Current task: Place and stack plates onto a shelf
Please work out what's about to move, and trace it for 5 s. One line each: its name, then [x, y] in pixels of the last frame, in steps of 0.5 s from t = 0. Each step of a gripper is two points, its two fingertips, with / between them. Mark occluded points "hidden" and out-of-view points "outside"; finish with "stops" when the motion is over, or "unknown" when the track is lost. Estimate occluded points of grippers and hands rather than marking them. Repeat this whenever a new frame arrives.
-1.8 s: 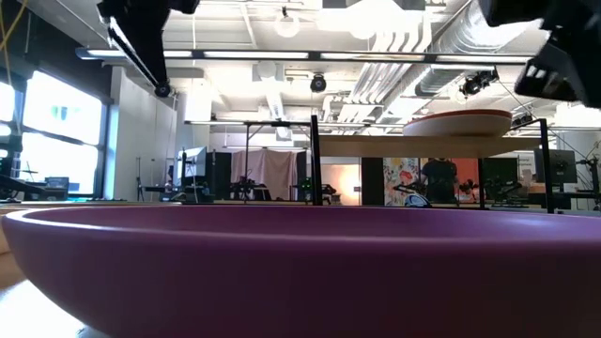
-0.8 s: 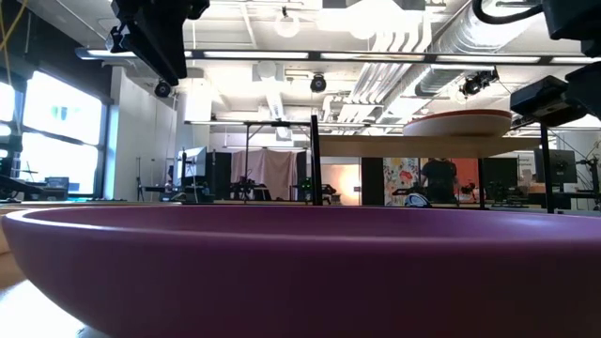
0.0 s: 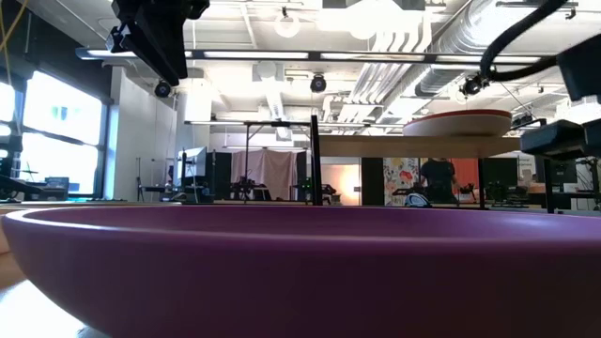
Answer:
pink plate: hidden hidden hidden [526, 95] [445, 58] [421, 45] [442, 70] [456, 94] [456, 104] [457, 109] [459, 114]
robot's right gripper: outside outside outside [555, 110]/[555, 110] [472, 79]/[472, 79] [450, 42]/[450, 42] [493, 59]/[493, 59] [501, 90]/[501, 90] [500, 99]/[500, 99] [501, 100]/[501, 100] [494, 99]/[506, 101]

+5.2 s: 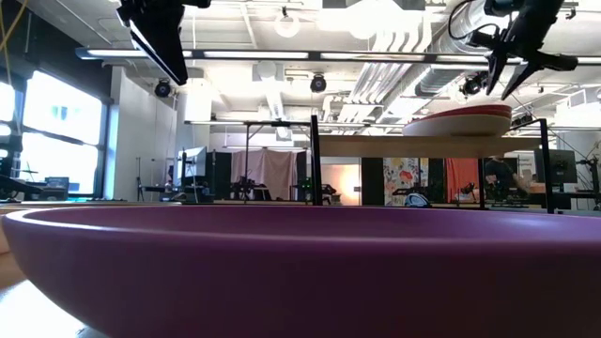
purple plate: [333, 270] [333, 270] [333, 270] [333, 270] [333, 270] [334, 270] [310, 202] [294, 116] [281, 79] [259, 70] [248, 69]
robot's left gripper: [185, 84]/[187, 81] [185, 92]/[189, 84] [226, 78]/[234, 61] [242, 153]/[254, 134] [226, 221]/[240, 207] [214, 247]/[227, 235] [219, 221]/[219, 220] [242, 126]/[242, 126] [237, 73]/[237, 73] [221, 58]/[221, 58] [210, 51]/[210, 51]
robot's right gripper: [489, 96]/[500, 99] [465, 60]/[474, 69] [463, 31]/[470, 42] [462, 14]/[467, 27] [463, 13]/[467, 27] [462, 13]/[466, 27] [459, 17]/[464, 30] outside outside outside/[328, 1] [308, 17]/[315, 26]

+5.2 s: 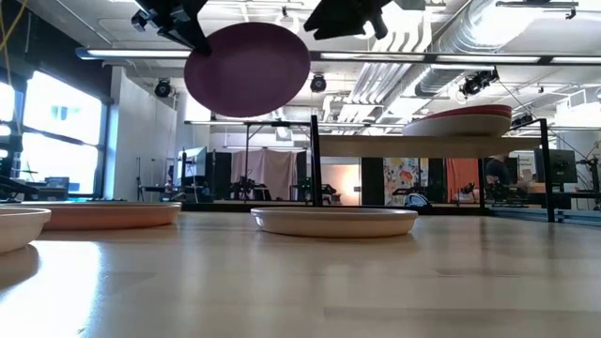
purple plate: [247, 69] [261, 54] [268, 54] [269, 53] [334, 53] [399, 54] [455, 51] [473, 75] [460, 98] [456, 107] [458, 110]
robot's left gripper: [210, 52]/[210, 52] [220, 44]/[220, 44] [224, 44]/[224, 44] [230, 50]/[233, 46] [233, 10]/[239, 1] outside [225, 8]/outside [225, 8]/outside [225, 9]/[229, 0] [222, 15]/[227, 7] [222, 15]/[227, 7]
robot's right gripper: [306, 32]/[314, 38] [308, 34]/[316, 40] [315, 40]/[316, 40] [319, 46]/[319, 46] [353, 31]/[353, 31] [439, 46]/[439, 46] [510, 46]/[510, 46] [517, 74]/[517, 74] [501, 101]/[501, 101] [498, 108]/[498, 108] [497, 106]/[504, 109]

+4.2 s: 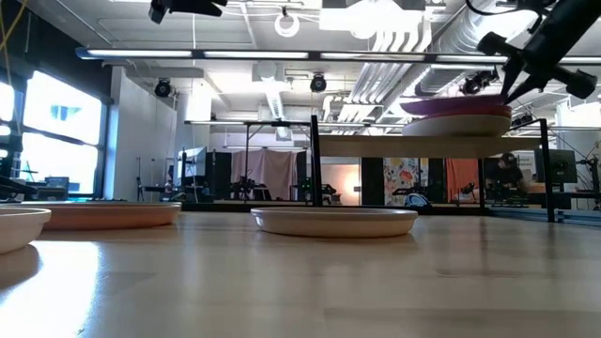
purple plate: [454, 105] [456, 108] [458, 111] [459, 113] [459, 113] [459, 113] [459, 113] [459, 113] [455, 114] [456, 115] [462, 115]
robot's right gripper: [500, 104]/[500, 104] [500, 108]/[500, 108] [495, 103]/[505, 108] [483, 82]/[493, 89] [416, 76]/[424, 86] [394, 54]/[402, 62] [458, 58]/[469, 58] [472, 96]/[483, 94] [486, 122]/[497, 120] [482, 126]/[493, 125] [494, 127]/[506, 125]

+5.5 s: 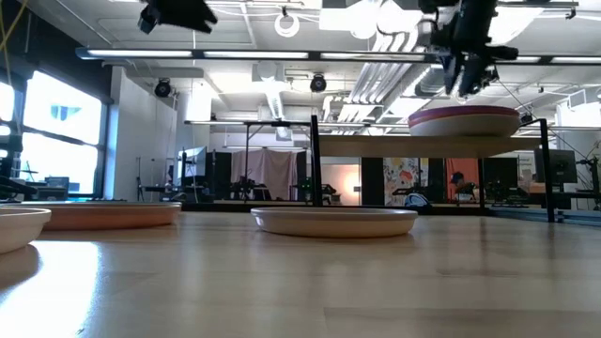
orange plate: [92, 216] [92, 216] [92, 216] [92, 216] [95, 215] [97, 214] [166, 159] [270, 55] [282, 48] [294, 41] [300, 38]
robot's left gripper: [213, 31]/[217, 24] [174, 89]/[179, 82] [150, 141]/[158, 137] [143, 189]/[153, 188] [133, 221]/[144, 222] [142, 218]/[142, 218] [174, 152]/[174, 152] [247, 60]/[247, 60] [262, 47]/[262, 47] [262, 53]/[262, 53] [266, 51]/[266, 51]
robot's right gripper: [450, 96]/[460, 97] [417, 69]/[426, 74] [411, 58]/[420, 64] [412, 53]/[420, 60] [413, 48]/[421, 55] [413, 46]/[420, 54] [400, 39]/[405, 47] [372, 18]/[378, 29] [353, 9]/[360, 21] [343, 29]/[351, 40] [343, 33]/[344, 33]

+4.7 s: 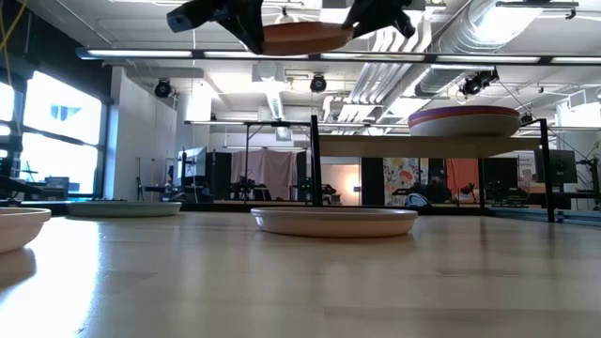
orange plate: [299, 38] [301, 38] [304, 38] [307, 38] [310, 29] [312, 25] [315, 37] [331, 63] [348, 93] [355, 110] [360, 115]
robot's left gripper: [263, 53]/[262, 53] [274, 47]/[273, 48] [278, 46]/[278, 47] [286, 46]/[286, 47] [290, 43]/[290, 43] [292, 44]/[291, 47] [293, 47]/[293, 51] [286, 26]/[289, 31] [285, 17]/[290, 20] stops
robot's right gripper: [343, 32]/[347, 38] [345, 34]/[345, 35] [348, 38]/[348, 38] [348, 38]/[348, 38] [346, 36]/[349, 40] [347, 38]/[347, 38] [351, 44]/[351, 44] [366, 66]/[366, 66] [389, 96]/[389, 96] [397, 113]/[397, 113] [398, 120]/[398, 120]

